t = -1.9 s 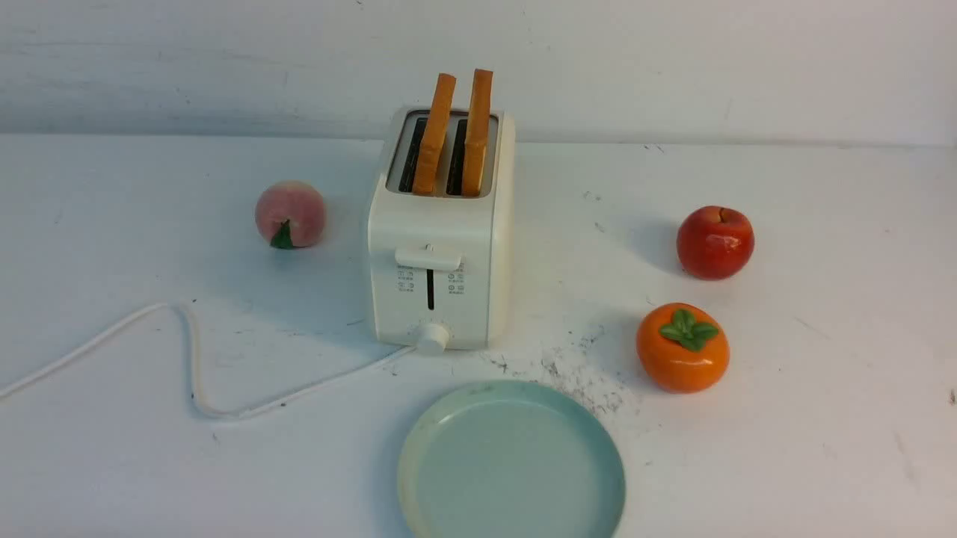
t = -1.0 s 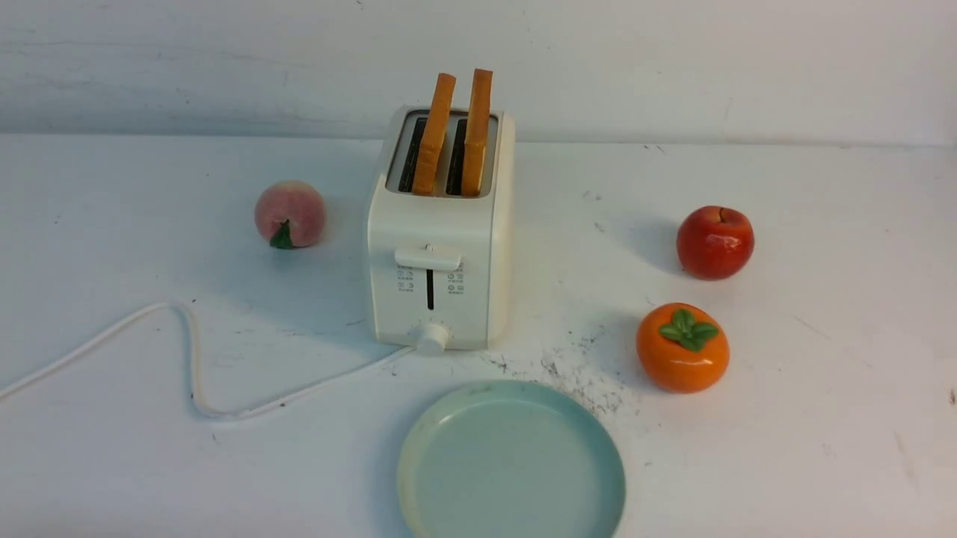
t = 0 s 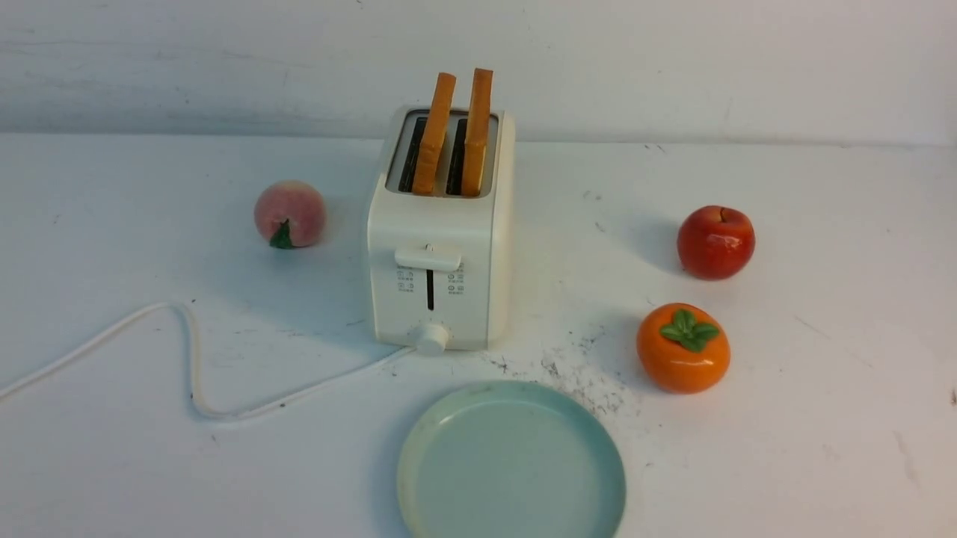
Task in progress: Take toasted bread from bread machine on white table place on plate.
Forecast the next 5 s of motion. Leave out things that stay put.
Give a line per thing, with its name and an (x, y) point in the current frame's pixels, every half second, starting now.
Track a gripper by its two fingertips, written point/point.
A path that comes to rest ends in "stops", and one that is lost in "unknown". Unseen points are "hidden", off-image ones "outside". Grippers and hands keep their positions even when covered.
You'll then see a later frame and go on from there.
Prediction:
toasted bread slice: (434, 138) (434, 138) (434, 138) (434, 138) (434, 138) (434, 138) (434, 126) (438, 66) (470, 97) (496, 271) (515, 394)
robot's left gripper: outside outside (289, 309)/(289, 309) (384, 142)/(384, 142) (401, 113)/(435, 104) (418, 145)/(470, 143) (425, 158)/(433, 159) (414, 69)/(423, 69) (422, 39)/(433, 37) (460, 318)/(469, 315) (485, 402)/(491, 397)
robot's right gripper: outside outside (898, 421)/(899, 421) (893, 414)/(895, 414) (891, 417)/(895, 417) (889, 417)/(894, 417) (873, 418)/(880, 418) (872, 424)/(880, 424) (868, 432)/(877, 432) (862, 443)/(873, 444) (861, 441)/(873, 442)

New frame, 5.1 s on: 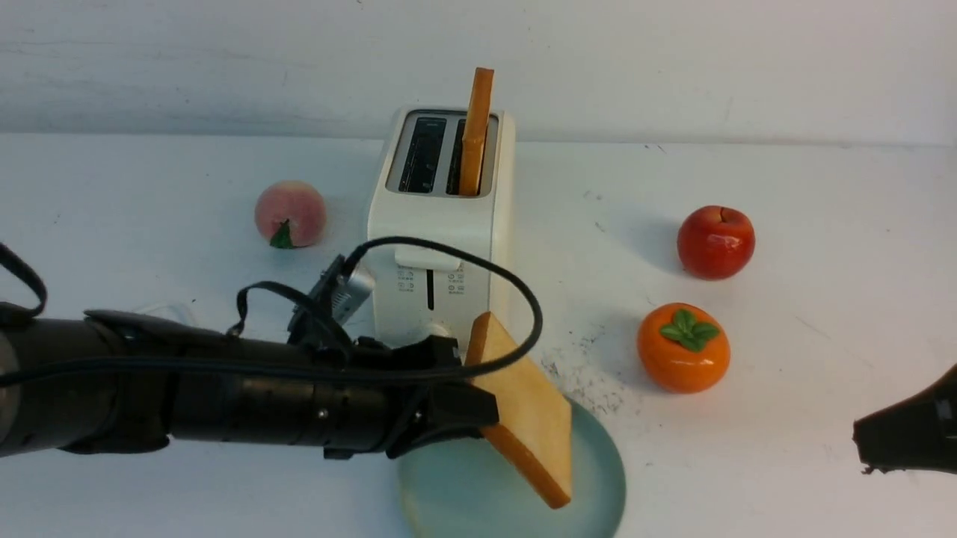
toasted bread slice: (517, 409) (534, 439) (529, 453) (523, 467) stops
toasted bread slice: (477, 133) (477, 133) (477, 133) (477, 133) (477, 133) (477, 133) (520, 95) (591, 33) (728, 153) (571, 385) (514, 405)
robot's left gripper: (487, 414)/(493, 410) (491, 460)/(497, 456) (467, 499)/(500, 480) (371, 476)/(417, 466) (125, 384)/(125, 384) (68, 453)/(68, 453) (69, 458)/(69, 458) (56, 475)/(56, 475) (54, 461)/(54, 461) (37, 461)/(37, 461) (30, 458)/(30, 458)
robot's right gripper: (861, 441)/(873, 441) (861, 441)/(874, 441) (856, 431)/(870, 431) (854, 348)/(868, 349) (693, 217)/(705, 218) (508, 128)/(560, 136) (459, 138)/(503, 147) outside (787, 150)/(807, 147) (573, 365)/(584, 372) (533, 391)/(544, 398)

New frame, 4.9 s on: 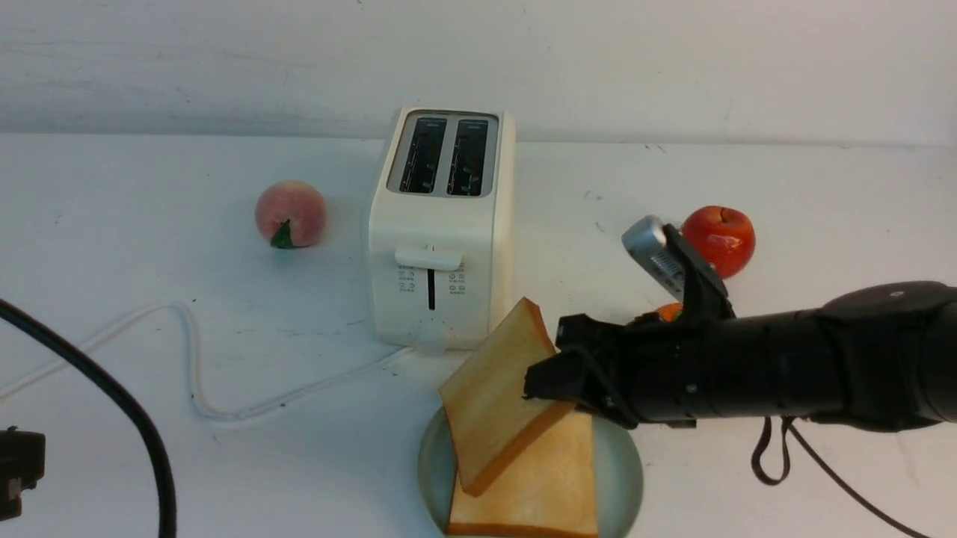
toasted bread slice: (511, 396) (525, 442) (528, 450) (531, 463) stops
robot's left gripper: (31, 458)/(31, 458) (29, 457)/(29, 457) (28, 456)/(28, 456) (28, 457)/(28, 457) (32, 457)/(32, 457) (63, 374)/(63, 374) (73, 345)/(73, 345) (41, 476)/(41, 476) (24, 505)/(24, 506) outside outside
robot's right gripper: (527, 382)/(538, 389) (557, 444)/(571, 452) (532, 457)/(584, 479) (588, 490)/(642, 492) (850, 418)/(860, 416) outside outside stops

